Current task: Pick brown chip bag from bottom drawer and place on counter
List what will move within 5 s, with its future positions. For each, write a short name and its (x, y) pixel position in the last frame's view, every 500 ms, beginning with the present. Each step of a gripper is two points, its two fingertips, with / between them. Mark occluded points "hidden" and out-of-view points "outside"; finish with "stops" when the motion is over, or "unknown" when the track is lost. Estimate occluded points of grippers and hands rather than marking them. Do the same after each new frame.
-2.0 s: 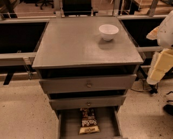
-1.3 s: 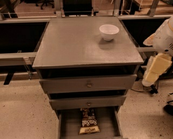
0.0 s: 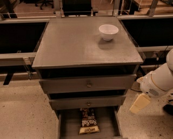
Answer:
robot gripper with yellow fingers: (137, 81)/(131, 113) (131, 95)/(123, 123) (126, 107)/(114, 132) (123, 109)/(111, 133) (116, 112)/(105, 134) (111, 114)/(98, 135) (108, 115)/(97, 136) (104, 118)/(95, 138) (102, 121)/(94, 138) (100, 117)/(92, 138) (98, 114)/(91, 138)

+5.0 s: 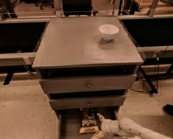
robot gripper with yellow fingers: (98, 114)/(91, 138) (98, 114)/(91, 138) (97, 113)/(91, 138) (97, 112)/(91, 136) (98, 112)/(91, 134) (96, 112)/(88, 133) (95, 112)/(86, 131) (93, 115)/(86, 128) (90, 118)/(86, 126) (90, 118)/(87, 125) (91, 117)/(89, 125)

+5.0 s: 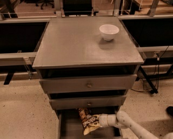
brown chip bag: (88, 121) (87, 121) (84, 121) (82, 123) (81, 126) (80, 124) (79, 119) (74, 110) (67, 97) (72, 71) (75, 59)
robot gripper with yellow fingers: (91, 117)/(89, 125) (92, 118)/(90, 125) (90, 118)/(89, 126) (88, 120)/(88, 128) (88, 124)/(90, 131) (88, 122)/(89, 130) (88, 119)/(89, 127) (84, 109)/(86, 117) (79, 96)/(81, 105) (84, 72)/(85, 84) (86, 61)/(86, 74)

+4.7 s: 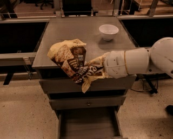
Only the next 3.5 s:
brown chip bag: (74, 62) (76, 58) (79, 54) (81, 51) (82, 43) (81, 27) (81, 23) (81, 25)
robot gripper with yellow fingers: (85, 65)/(86, 77) (86, 60)/(86, 72) (87, 55)/(85, 66) (88, 51)/(85, 62) (88, 43)/(84, 53) (87, 28)/(84, 38) (87, 24)/(84, 34) (87, 25)/(84, 35)

